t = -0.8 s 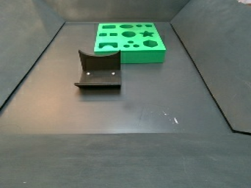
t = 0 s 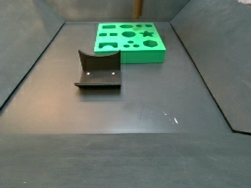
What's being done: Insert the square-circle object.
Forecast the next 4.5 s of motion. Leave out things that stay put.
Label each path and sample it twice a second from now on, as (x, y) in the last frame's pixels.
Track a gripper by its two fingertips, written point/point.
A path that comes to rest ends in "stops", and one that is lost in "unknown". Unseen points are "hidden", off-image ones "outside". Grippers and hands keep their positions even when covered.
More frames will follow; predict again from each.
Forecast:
brown two-pronged peg: (138, 7) (147, 10) (148, 10) (147, 10) (146, 9) (146, 9) (147, 9) (151, 11) stops
robot gripper: outside outside outside outside outside outside outside (158, 2)/(156, 1) (156, 5)/(155, 3) (155, 9)/(154, 6)

